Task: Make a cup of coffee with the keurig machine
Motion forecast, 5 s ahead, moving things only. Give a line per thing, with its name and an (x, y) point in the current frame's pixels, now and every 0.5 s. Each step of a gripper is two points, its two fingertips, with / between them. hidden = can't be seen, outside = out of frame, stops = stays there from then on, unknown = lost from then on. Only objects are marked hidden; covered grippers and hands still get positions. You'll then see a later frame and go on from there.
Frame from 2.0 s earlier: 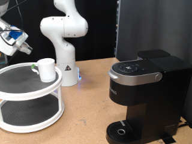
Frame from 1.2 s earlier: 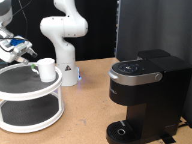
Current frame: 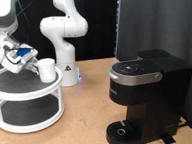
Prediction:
white mug with green-taped handle: (46, 71) (47, 69) (47, 62) (50, 56) (63, 63) (80, 70) (87, 73) (87, 76) (86, 81) (85, 88) (87, 94)
white robot gripper: (36, 70)/(38, 66) (37, 69)/(39, 66) (38, 62)/(39, 59) (40, 55)/(40, 52) (52, 62)/(53, 59) (69, 68)/(70, 65) (76, 72)/(78, 69) (77, 75)/(78, 71) (75, 79)/(77, 76) (75, 86)/(77, 83) (77, 91)/(79, 88)

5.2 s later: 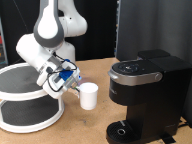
white mug with green-taped handle: (88, 96) (92, 100) (97, 102) (102, 105) (107, 108) (112, 111) (116, 116) (117, 119) (118, 121) (119, 122) (120, 122)
white robot gripper: (78, 94)/(80, 91) (82, 98)/(84, 95) (87, 100)/(89, 96) (92, 103)/(94, 99) (97, 106)/(99, 103) (102, 109)/(104, 106) (105, 113)/(108, 110) (107, 117)/(109, 113) (108, 119)/(111, 115) (109, 121)/(113, 114) (110, 122)/(114, 112)

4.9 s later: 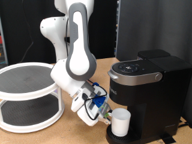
white robot gripper: (109, 123)/(114, 114) (110, 120)/(114, 106) (103, 112)/(108, 98) (92, 110)/(98, 95) (92, 98)/(97, 84) (92, 86)/(96, 72) (95, 72)/(98, 59) (101, 55)/(103, 44) (112, 49)/(109, 42) (123, 43)/(115, 40) (128, 41)/(116, 40)

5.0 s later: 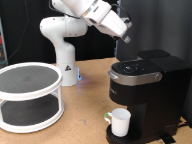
white robot gripper: (128, 41)/(116, 40) (125, 47)/(106, 41) (126, 50)/(106, 45) (135, 44)/(116, 39) (139, 42)/(119, 36) (146, 39)/(127, 33) (146, 43)/(127, 36) (143, 50)/(126, 43) (136, 58)/(128, 54) (130, 64)/(127, 63) (129, 67)/(126, 66)

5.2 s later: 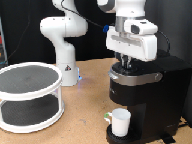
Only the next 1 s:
white robot gripper: (128, 69)/(125, 68) (125, 70)/(123, 69) (124, 71)/(121, 70)

